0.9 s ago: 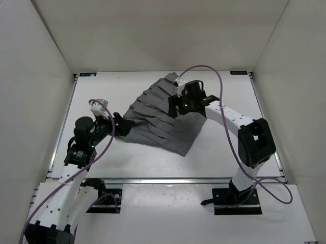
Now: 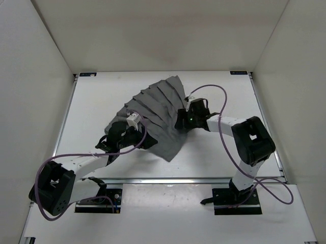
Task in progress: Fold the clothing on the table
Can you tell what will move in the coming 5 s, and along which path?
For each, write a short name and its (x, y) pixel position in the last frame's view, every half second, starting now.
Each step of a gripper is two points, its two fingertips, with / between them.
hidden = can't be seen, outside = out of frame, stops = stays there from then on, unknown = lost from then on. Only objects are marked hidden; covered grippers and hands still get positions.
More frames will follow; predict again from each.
grey pleated skirt: (152, 117) (145, 120) (139, 121) (141, 120) (147, 118) (149, 117) (156, 113) (161, 102) (163, 89) (164, 126) (164, 124)
robot's left gripper: (150, 138)/(157, 140) (132, 138)/(140, 138) (125, 155)/(136, 153) (129, 147)/(134, 146) (125, 146)/(134, 144) (124, 153)/(131, 152) (128, 137)/(128, 137) (131, 68)/(131, 68) (133, 117)/(133, 117) (135, 149)/(135, 149) (131, 123)/(131, 123)
robot's right gripper: (175, 127)/(182, 127) (168, 128)/(177, 126) (179, 133)/(186, 131) (185, 138)/(185, 138) (187, 140)/(187, 140) (186, 140)/(187, 140) (195, 130)/(195, 130) (196, 68)/(196, 68) (197, 113)/(197, 113) (204, 150)/(204, 150) (201, 117)/(201, 117)

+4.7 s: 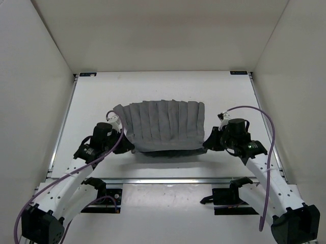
grey pleated skirt: (164, 128) (164, 121) (165, 115) (165, 108) (170, 109) (174, 111) (179, 113) (171, 114) (161, 115) (158, 113) (158, 112)
robot's left gripper: (134, 144)/(134, 144) (128, 104)/(133, 102) (125, 111)/(132, 105) (126, 127)/(135, 122) (129, 126)/(138, 121) (134, 123)/(134, 123) (151, 127)/(151, 127) (149, 127)/(149, 127) (147, 128)/(149, 127) (128, 130)/(140, 123) (127, 129)/(139, 124)
robot's right gripper: (204, 144)/(204, 144) (197, 92)/(199, 92) (198, 93)/(204, 95) (199, 113)/(205, 116) (198, 110)/(203, 115) (201, 113)/(201, 113) (215, 113)/(215, 113) (157, 108)/(157, 108) (148, 129)/(148, 129) (154, 119)/(157, 116) (185, 115)/(190, 113)

